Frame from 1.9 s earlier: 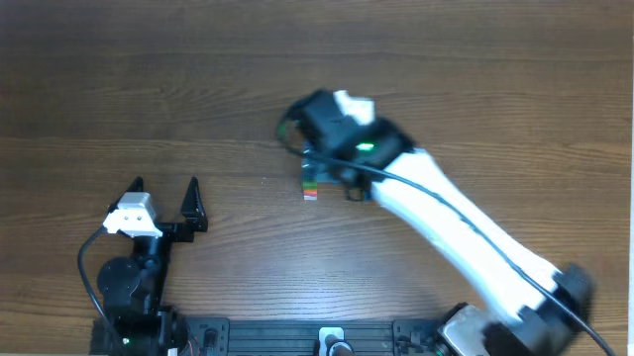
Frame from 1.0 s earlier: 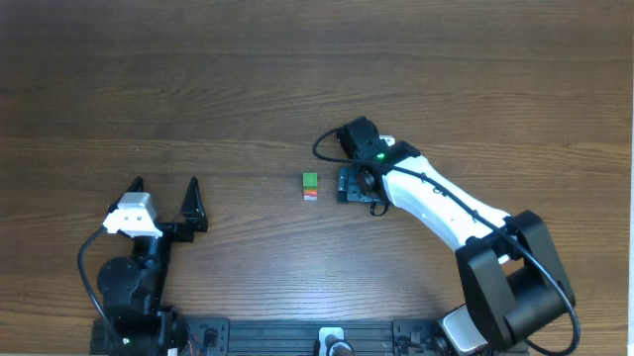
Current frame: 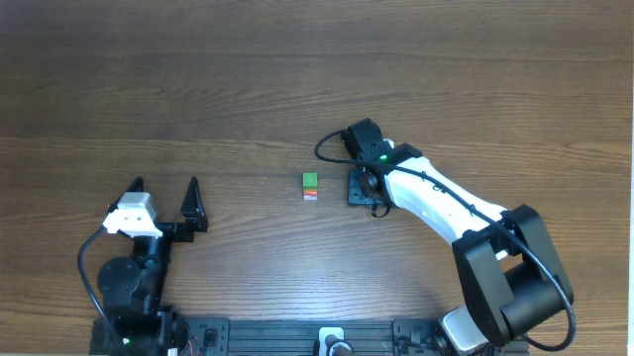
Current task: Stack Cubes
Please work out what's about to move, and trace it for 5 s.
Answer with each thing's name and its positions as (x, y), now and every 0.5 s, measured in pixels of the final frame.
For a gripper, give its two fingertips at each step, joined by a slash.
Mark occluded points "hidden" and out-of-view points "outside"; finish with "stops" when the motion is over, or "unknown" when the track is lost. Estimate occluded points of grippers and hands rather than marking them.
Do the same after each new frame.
robot's right gripper: (358, 192)/(381, 193) (361, 192)/(376, 193) (364, 191)/(373, 192) (368, 195)/(373, 195) (340, 173)/(347, 173) (311, 171)/(318, 170) (311, 176)/(317, 175) (306, 176)/(313, 176) stops

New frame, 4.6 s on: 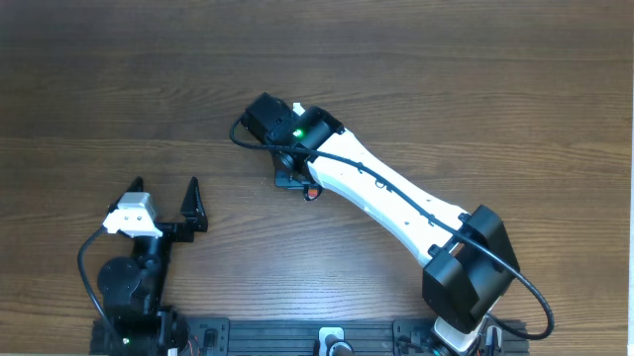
robot's right gripper: (305, 174)/(312, 174) (305, 174)/(312, 174) (305, 175)/(311, 175) (303, 175)/(313, 175) (298, 176)/(318, 176) (277, 159)/(326, 156) (369, 71)/(420, 76) (426, 99)/(481, 102) (453, 161)/(511, 165) (442, 180)/(499, 181) (432, 184)/(486, 182)

